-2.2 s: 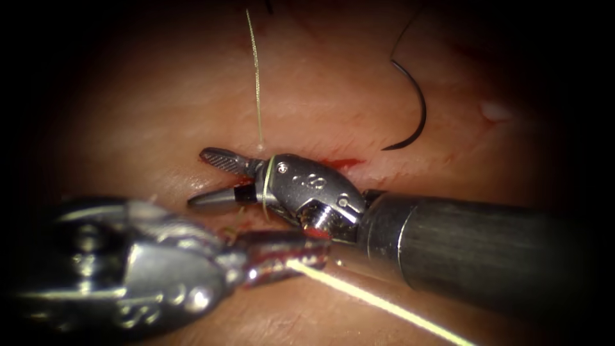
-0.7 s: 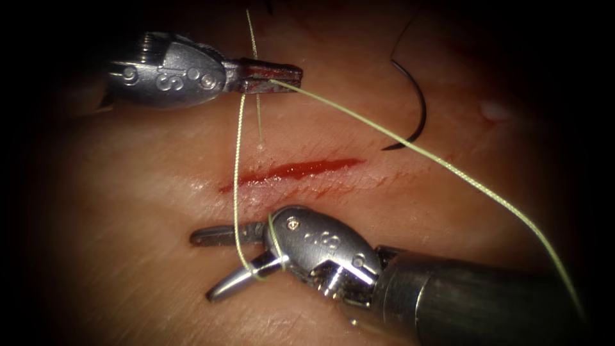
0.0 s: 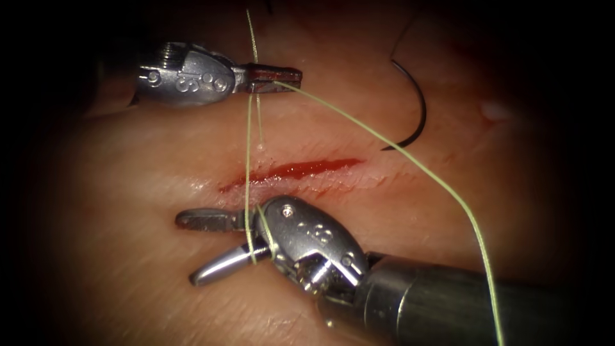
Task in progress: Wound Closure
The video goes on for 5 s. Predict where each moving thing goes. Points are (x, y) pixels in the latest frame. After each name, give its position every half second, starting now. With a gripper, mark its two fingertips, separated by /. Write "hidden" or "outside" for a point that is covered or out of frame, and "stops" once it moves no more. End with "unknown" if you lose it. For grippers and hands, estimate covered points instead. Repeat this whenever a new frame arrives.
light green suture thread: (336, 173) (329, 175) (338, 173) (353, 161) (346, 165) (330, 168) (318, 168) (313, 176) (312, 178) (308, 176) (304, 174)
left gripper: (302, 73)/(300, 86) (283, 92)/(282, 104) (269, 109)/(268, 122) (253, 120)/(252, 133) (234, 129)/(234, 143) (214, 146)/(214, 161) (206, 174)/(209, 189) (201, 201)/(206, 217) (187, 188)/(193, 205) (172, 164)/(180, 180) (168, 145)/(175, 160)
right gripper: (176, 219)/(191, 281) (180, 178)/(189, 237) (200, 138)/(204, 192) (229, 114)/(226, 164) (234, 115)/(231, 164) (235, 117)/(231, 167) (235, 117)/(231, 166) (238, 120)/(233, 170) (235, 124)/(231, 173) (241, 126)/(237, 175) (238, 128)/(234, 177)

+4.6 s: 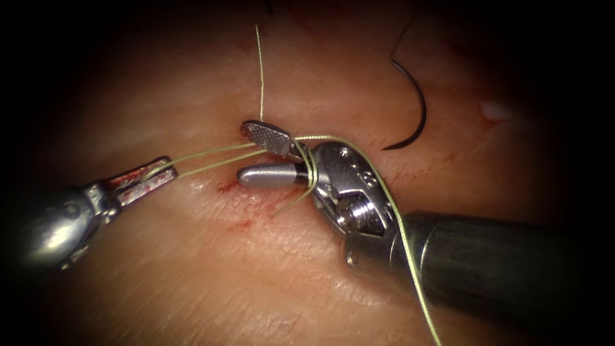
light green suture thread: (307, 176) (303, 173) (301, 173) (315, 162) (326, 177) (349, 183) (367, 173) (377, 157) (376, 146) (387, 148) (367, 159)
left gripper: (169, 160)/(177, 175) (167, 141)/(174, 156) (168, 142)/(175, 156) (176, 159)/(183, 173) (204, 202)/(211, 217) (259, 235)/(266, 251) (286, 220)/(292, 235) (288, 180)/(294, 195) (284, 167)/(290, 181) (255, 141)/(260, 156) outside
right gripper: (242, 127)/(238, 175) (237, 129)/(234, 178) (234, 131)/(232, 179) (232, 130)/(229, 179) (239, 119)/(235, 167) (257, 100)/(239, 143) (270, 83)/(238, 119) (276, 69)/(236, 98) (261, 57)/(218, 85) (276, 75)/(263, 84) (273, 124)/(266, 131)

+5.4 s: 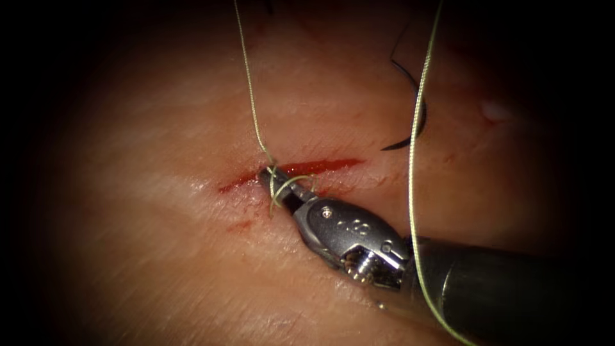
light green suture thread: (346, 168) (341, 163) (336, 158) (332, 155) (333, 160) (332, 163) (324, 163) (320, 167) (330, 171) (363, 167) (395, 166)
right gripper: (268, 167)/(262, 173) (272, 198)/(265, 204) (276, 229)/(268, 235) (279, 259)/(270, 266) (279, 282)/(270, 289) (278, 303)/(269, 309) (256, 301)/(248, 309) (255, 303)/(241, 334) (313, 304)/(304, 321) (317, 231)/(307, 255) (266, 118)/(250, 163)

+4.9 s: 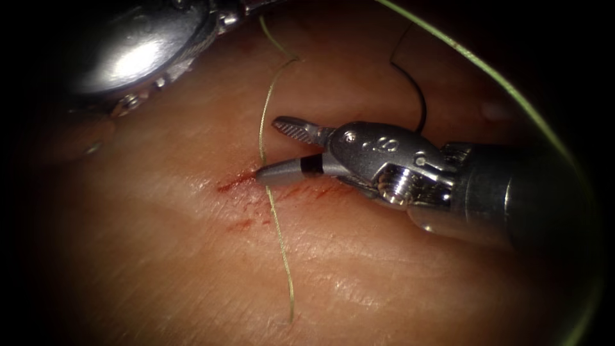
light green suture thread: (404, 159) (360, 197) (328, 205) (310, 203) (315, 203) (317, 208) (317, 213) (317, 221) (317, 221) (317, 216) (321, 223)
left gripper: outside (320, 124)/(326, 142) (265, 172)/(269, 188) (229, 180)/(233, 196) (238, 187)/(241, 204) (248, 196)/(252, 211) (255, 202)/(259, 217) (251, 199)/(254, 213) (243, 193)/(246, 209) (244, 183)/(246, 197) (256, 180)/(258, 194)
right gripper: (274, 122)/(256, 176) (233, 101)/(230, 110) (227, 111)/(226, 119) (260, 137)/(262, 146) (264, 147)/(266, 157) (239, 131)/(241, 140) (216, 116)/(223, 131) (222, 123)/(255, 170) (269, 149)/(309, 201) (281, 201)/(302, 230) (252, 226)/(298, 271)

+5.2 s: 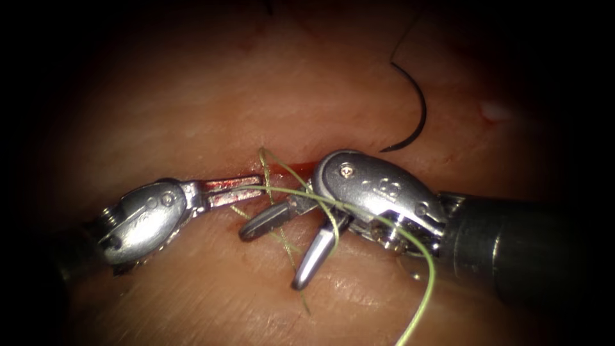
light green suture thread: (322, 226) (326, 226) (330, 227) (328, 223) (312, 223) (276, 229) (265, 218) (264, 214) (264, 209) (265, 202) (262, 195)
left gripper: (260, 179)/(262, 193) (262, 174)/(264, 189) (266, 176)/(267, 192) (264, 179)/(265, 195) (267, 220)/(268, 236) (280, 303)/(282, 321) (290, 344)/(292, 345) outside outside outside outside
right gripper: (241, 236)/(296, 287) (252, 258)/(314, 291) (273, 282)/(333, 297) (269, 278)/(305, 289) (263, 251)/(271, 254) (259, 181)/(265, 186) (252, 142)/(259, 148) (239, 111)/(245, 118) (222, 89)/(230, 99) (211, 72)/(225, 91) (213, 48)/(231, 78)

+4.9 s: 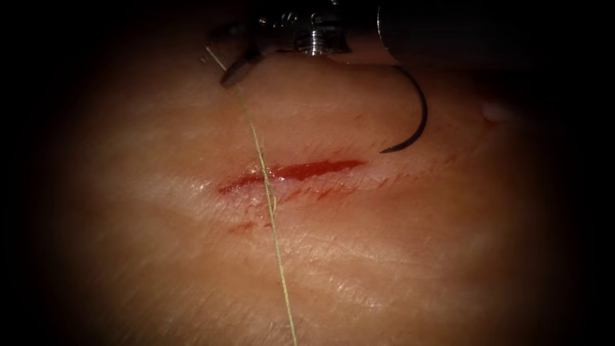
light green suture thread: (266, 197) (255, 204) (278, 217) (315, 206) (334, 191) (354, 177) (366, 172) (369, 183) (347, 190) (320, 192) (307, 192)
left gripper: outside outside (393, 287)/(395, 309) (422, 233)/(424, 257) (413, 190)/(414, 212) (404, 146)/(405, 167) (388, 107)/(388, 126) (362, 75)/(362, 90) (330, 79)/(330, 91) (301, 104)/(301, 116) (284, 116)/(284, 128)
right gripper: (203, 59)/(222, 84) (265, 26)/(276, 70) (303, 29)/(300, 87) (274, 66)/(265, 122) (230, 136)/(227, 175) (187, 207)/(189, 228) (166, 255)/(172, 266) (181, 271)/(188, 282) (196, 264)/(202, 276) (216, 232)/(220, 243) (215, 208)/(217, 217)

